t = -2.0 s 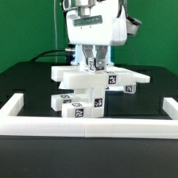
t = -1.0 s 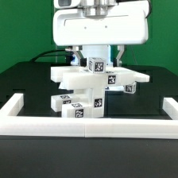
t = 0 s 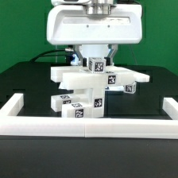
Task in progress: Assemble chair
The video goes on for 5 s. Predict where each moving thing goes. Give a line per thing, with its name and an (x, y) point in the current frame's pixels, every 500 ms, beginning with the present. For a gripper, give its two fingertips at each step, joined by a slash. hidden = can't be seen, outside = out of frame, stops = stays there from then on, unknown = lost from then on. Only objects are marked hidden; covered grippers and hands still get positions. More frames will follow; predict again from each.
white chair assembly: (94, 87) (94, 87) (94, 87) (95, 88) (97, 88) (97, 88) stops
white tagged cube nut: (97, 65) (96, 65) (94, 66) (95, 66) (97, 66) (100, 66) (100, 66) (100, 66) (100, 66) (101, 66) (102, 67)
gripper: (83, 66)/(107, 65) (89, 66)/(102, 65) (88, 66)/(101, 66) (90, 66)/(100, 66) (94, 66)/(100, 66) (94, 66)/(102, 67) (91, 65)/(114, 66) (88, 65)/(117, 65) (87, 65)/(117, 65) (91, 65)/(109, 65) (92, 65)/(106, 65)

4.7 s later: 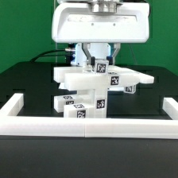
white chair assembly: (97, 88) (99, 88) (101, 88) (103, 88) (103, 88) stops
gripper: (94, 65)/(107, 65) (91, 65)/(105, 65) (93, 65)/(105, 65) (97, 65)/(106, 65) (94, 64)/(117, 64) (89, 64)/(119, 64) (87, 64)/(117, 63) (91, 64)/(114, 64) (96, 64)/(109, 64) stops

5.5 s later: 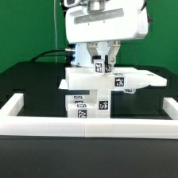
gripper: (98, 64)/(108, 64) (96, 64)/(110, 64) (92, 64)/(119, 63) (89, 65)/(120, 64) (89, 65)/(118, 64) (97, 65)/(109, 65) (96, 65)/(109, 65) (95, 64)/(109, 64) (89, 60)/(118, 59) (90, 57)/(119, 57) (96, 61)/(124, 61)

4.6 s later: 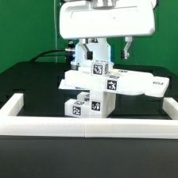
gripper: (90, 58)/(120, 57) (96, 62)/(124, 61) (101, 62)/(127, 62) (104, 65)/(129, 65) (108, 64)/(132, 64) (108, 64)/(132, 64) (113, 69)/(136, 69) (119, 70)/(142, 70) (120, 70)/(143, 71) (116, 75)/(139, 76) (117, 77)/(139, 78)

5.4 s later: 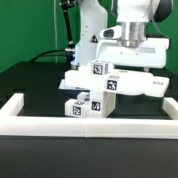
white tagged cube nut: hidden hidden hidden hidden hidden hidden (127, 71) (123, 64) (115, 59) (113, 58) (110, 54)
gripper: (119, 80)/(140, 82) (120, 81)/(141, 83) (118, 84)/(139, 87) (122, 86)/(134, 87) (123, 86)/(133, 87) (125, 81)/(134, 81) (125, 66)/(135, 67) (118, 65)/(128, 65) (109, 59)/(120, 59) (102, 55)/(113, 55) (102, 56)/(113, 55)

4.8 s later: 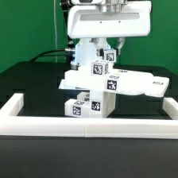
white tagged cube nut: (110, 56) (111, 52) (112, 52) (112, 53) (112, 56) (112, 57) (112, 60) (111, 60) (111, 60) (110, 60) (109, 61)
gripper: (103, 56)/(114, 55) (103, 52)/(114, 51) (103, 52)/(114, 51) (105, 52)/(117, 52) (103, 56)/(114, 55) (103, 56)/(115, 56) (103, 60)/(114, 59) stops

